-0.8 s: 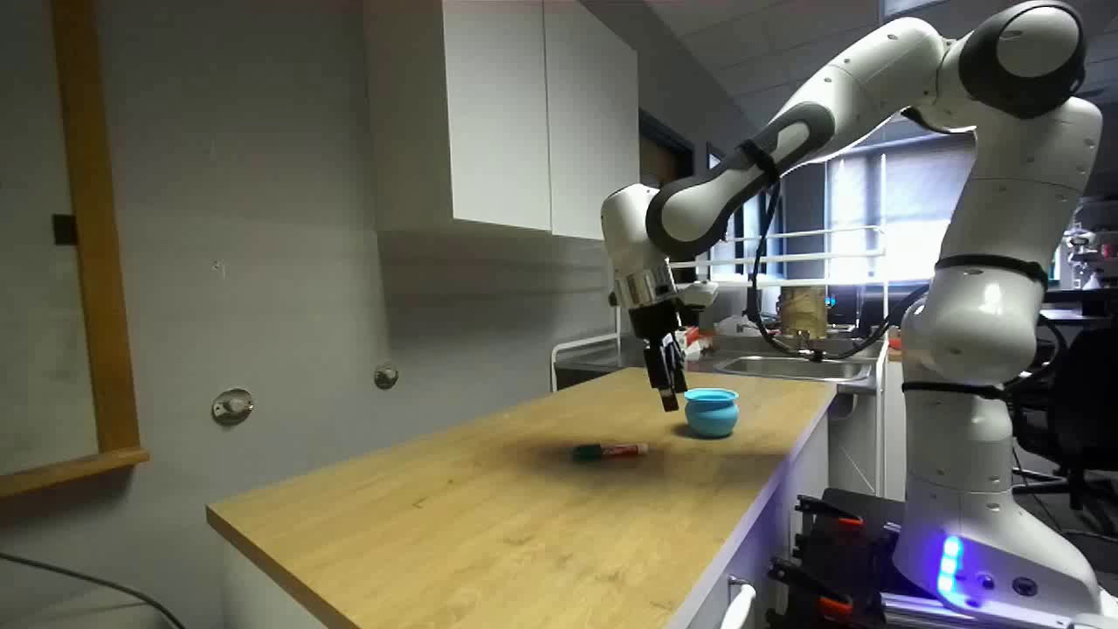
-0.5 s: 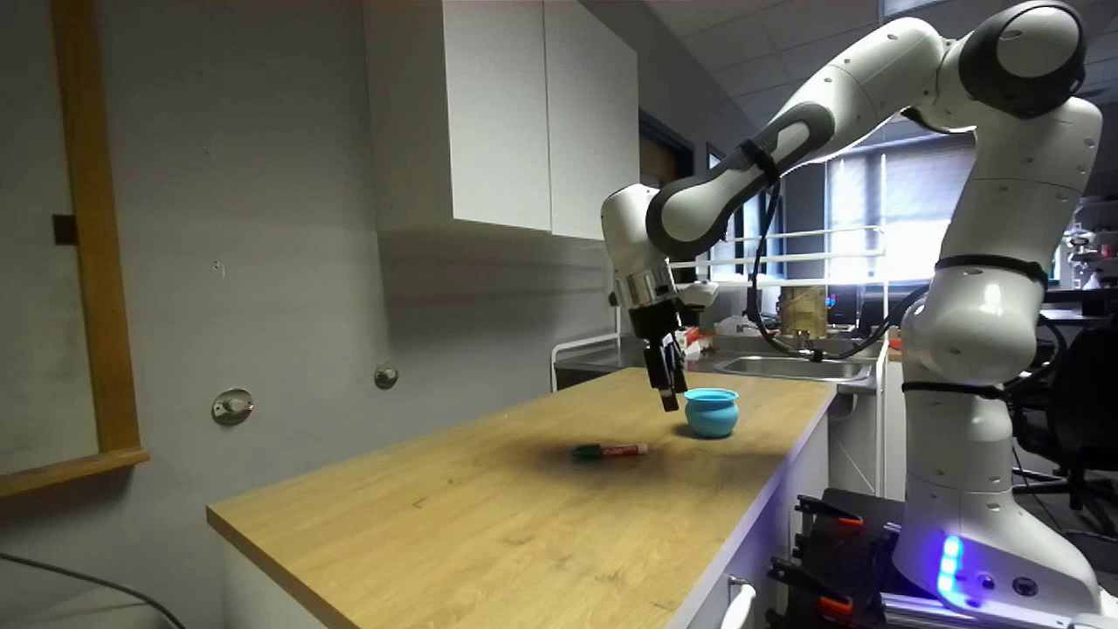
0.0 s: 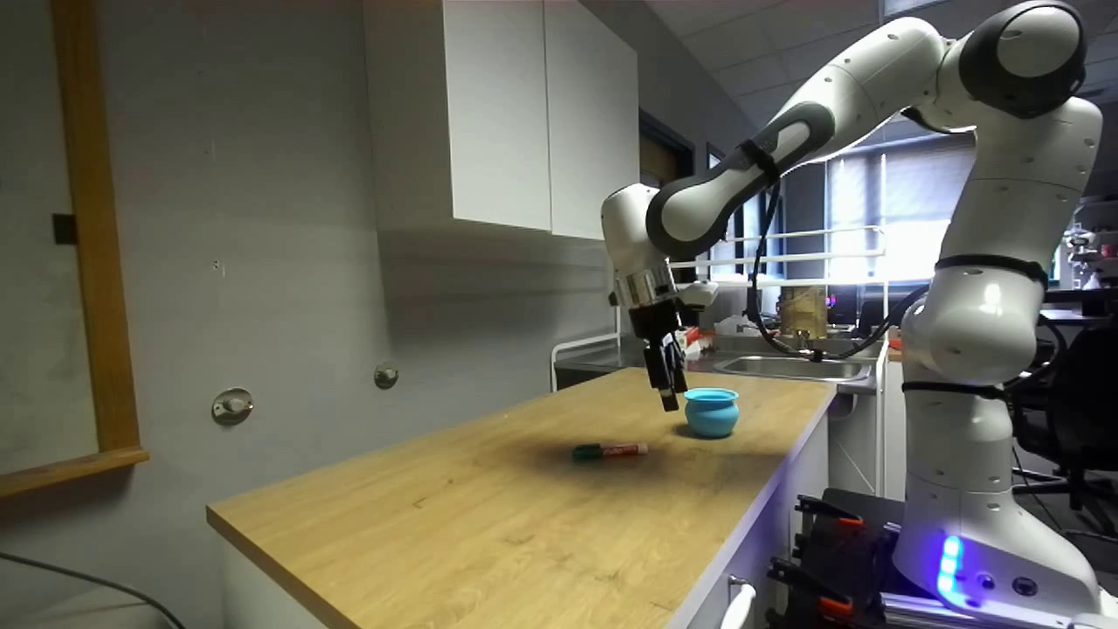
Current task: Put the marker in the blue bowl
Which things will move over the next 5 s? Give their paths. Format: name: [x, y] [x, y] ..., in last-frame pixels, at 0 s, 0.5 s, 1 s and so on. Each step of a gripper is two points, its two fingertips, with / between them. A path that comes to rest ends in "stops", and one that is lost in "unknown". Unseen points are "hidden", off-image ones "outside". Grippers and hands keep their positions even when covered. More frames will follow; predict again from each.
red marker with green cap: [608, 451] [608, 451] [608, 451] [608, 451] [608, 451] [608, 451] [608, 451] [608, 449] [609, 435] [618, 414] [632, 412]
gripper: [680, 390]/[672, 407] [680, 390]/[672, 407] [668, 382]/[660, 400] [616, 383]/[615, 400] [601, 418]/[607, 435] [603, 442]/[614, 459] [602, 445]/[612, 459] [601, 448]/[604, 452] [604, 438]/[606, 442] [612, 412]/[611, 416] [622, 405]/[617, 409]

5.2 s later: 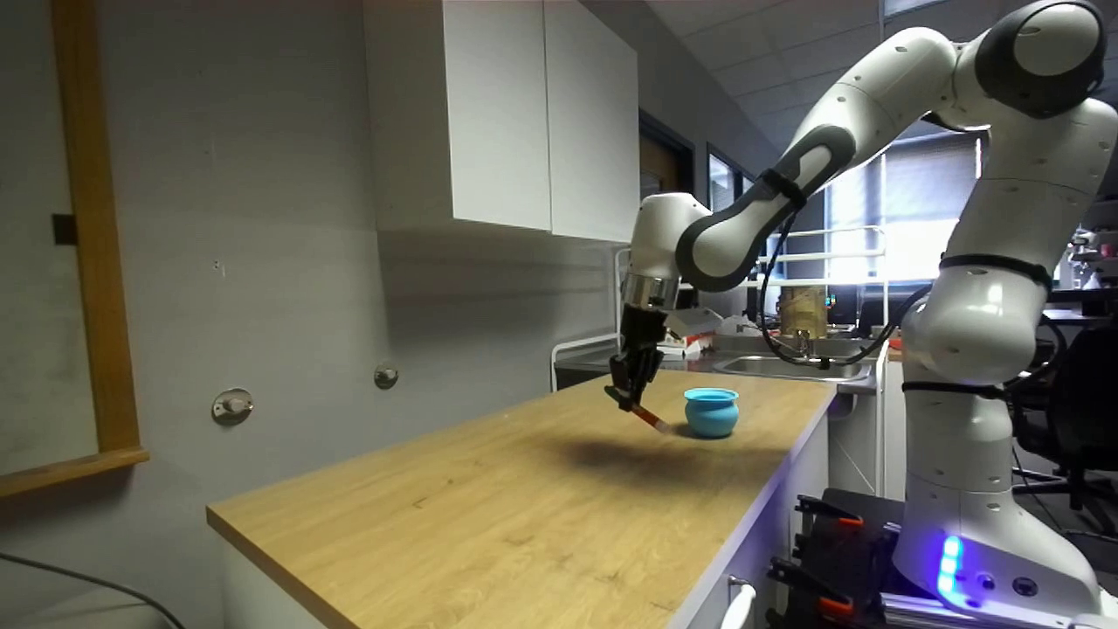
red marker with green cap: [638, 411] [652, 385] [659, 346] [683, 341] [697, 351] [704, 364] [708, 377] [711, 386] [713, 389] stops
gripper: [631, 404]/[625, 407] [649, 380]/[640, 381] [662, 342]/[651, 341] [686, 337]/[675, 336] [703, 346]/[692, 345] [708, 361]/[698, 361] [712, 374]/[701, 375] [718, 380]/[707, 381] [723, 382]/[709, 383] [737, 376]/[703, 380] [738, 360]/[693, 365]

